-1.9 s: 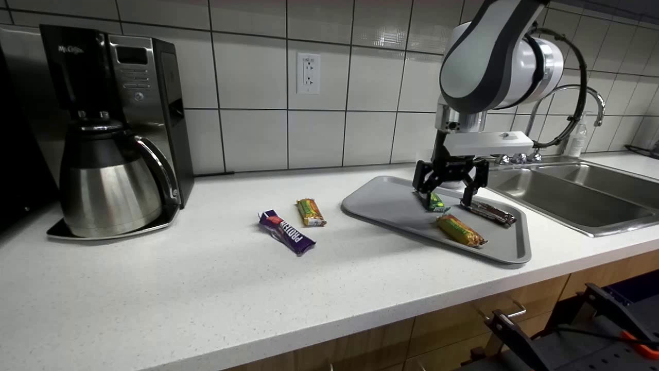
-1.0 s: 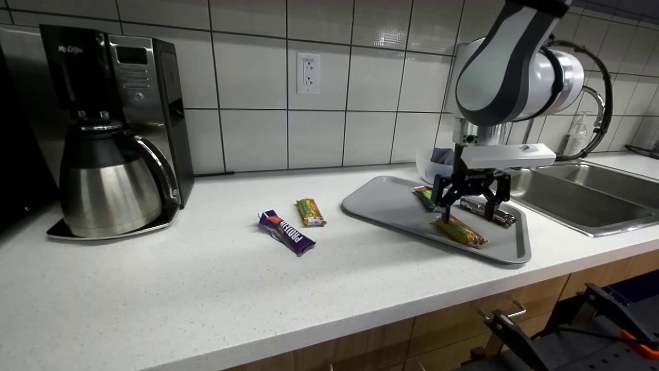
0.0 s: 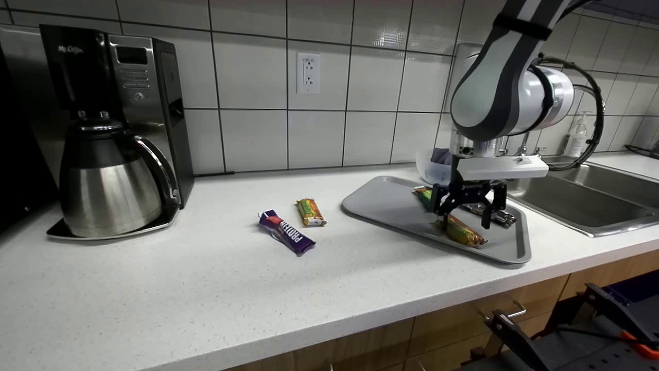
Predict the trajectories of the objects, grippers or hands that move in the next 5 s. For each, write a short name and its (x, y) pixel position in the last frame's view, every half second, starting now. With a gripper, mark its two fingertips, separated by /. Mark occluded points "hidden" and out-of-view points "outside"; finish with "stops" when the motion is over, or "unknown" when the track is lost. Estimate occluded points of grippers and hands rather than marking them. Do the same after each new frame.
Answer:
orange granola bar: (459, 230) (461, 230) (462, 229) (456, 223) (444, 212) (427, 208) (407, 208) (387, 212) (373, 217) (361, 223) (350, 229)
gripper: (483, 227)/(445, 230) (471, 232)/(446, 234) (465, 230)/(448, 232) (458, 223)/(441, 225) (446, 214)/(430, 215) (429, 208)/(413, 209) (409, 208)/(392, 210) (391, 212)/(373, 214) (373, 215)/(355, 217) (361, 222)/(343, 225) (352, 228)/(334, 231)

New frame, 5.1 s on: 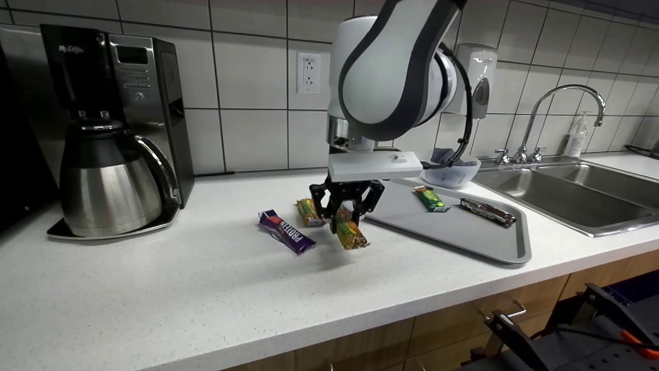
orange granola bar: (348, 230) (348, 234) (347, 240) (344, 247) stops
gripper: (352, 228)/(333, 232) (353, 232)/(334, 236) (351, 237)/(332, 242) (351, 241)/(328, 246) (359, 233)/(318, 241) (365, 224)/(325, 231) (377, 210)/(338, 215) (395, 199)/(358, 202) (417, 192)/(380, 194) (432, 189)/(395, 190) (446, 186)/(410, 186)

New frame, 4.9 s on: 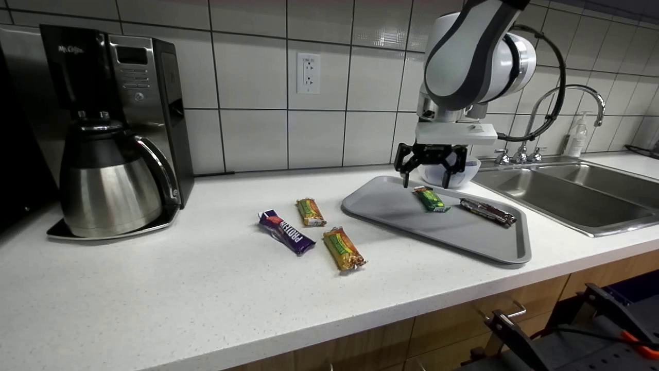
green granola bar: (430, 199) (430, 199) (430, 199) (430, 199) (430, 199) (430, 199) (430, 199) (430, 198) (430, 197) (426, 193) (418, 190)
gripper: (443, 186)/(407, 187) (452, 186)/(417, 186) (454, 189)/(420, 189) (452, 193)/(419, 193) (452, 195)/(420, 195) (451, 196)/(420, 196) (449, 198)/(420, 199) (439, 202)/(425, 202) (438, 200)/(424, 200) (431, 195)/(418, 195) (425, 192)/(411, 192)

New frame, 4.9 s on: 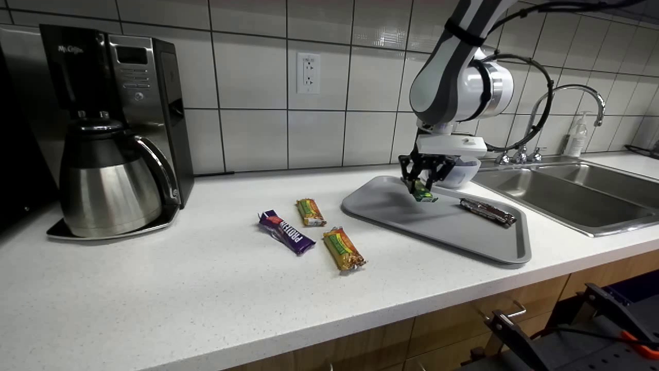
green granola bar: (418, 190) (417, 190) (416, 192) (411, 199) (406, 207) (403, 212) (404, 216) (403, 221) (398, 228) (400, 233) (402, 238)
gripper: (426, 192)/(412, 193) (425, 192)/(410, 193) (423, 195)/(408, 195) (420, 201)/(404, 202) (414, 209)/(398, 210) (411, 215)/(395, 217) (411, 217)/(396, 220) (411, 222)/(396, 226) (407, 227)/(392, 232) (407, 231)/(393, 237) (410, 238)/(395, 244)

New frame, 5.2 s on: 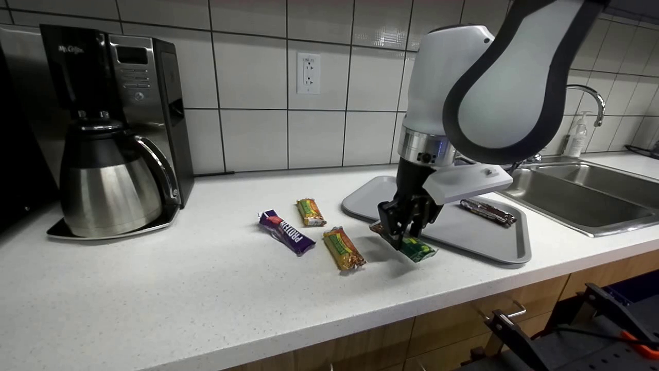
gripper: (411, 241)/(396, 247) (412, 247)/(397, 253) (416, 245)/(391, 256) (417, 235)/(384, 248) (416, 225)/(383, 236) (428, 212)/(395, 219) (448, 205)/(415, 211) (467, 201)/(435, 206) (483, 196)/(451, 201) (500, 194)/(467, 198) (505, 197)/(473, 201)

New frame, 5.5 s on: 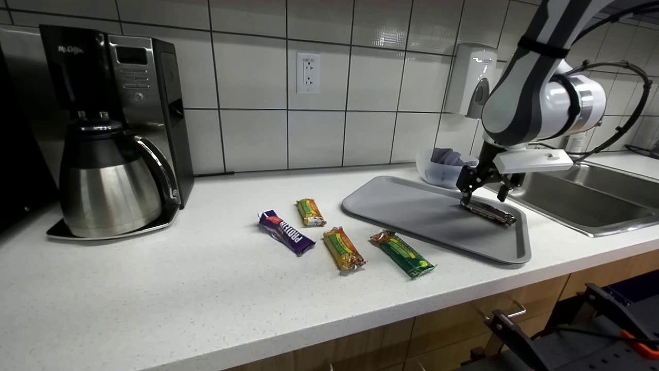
dark brown snack bar: (487, 212) (487, 212) (488, 212) (488, 207) (487, 201) (492, 197) (505, 194) (519, 191) (531, 193) (541, 198) (547, 202)
gripper: (498, 199)/(467, 204) (496, 202)/(465, 206) (487, 208)/(472, 210) (482, 208)/(477, 208) (481, 201)/(476, 201) (488, 193)/(483, 193) (501, 189)/(496, 189) (517, 187)/(511, 188) (530, 190)/(524, 190) (539, 195)/(533, 195) (551, 202)/(544, 202)

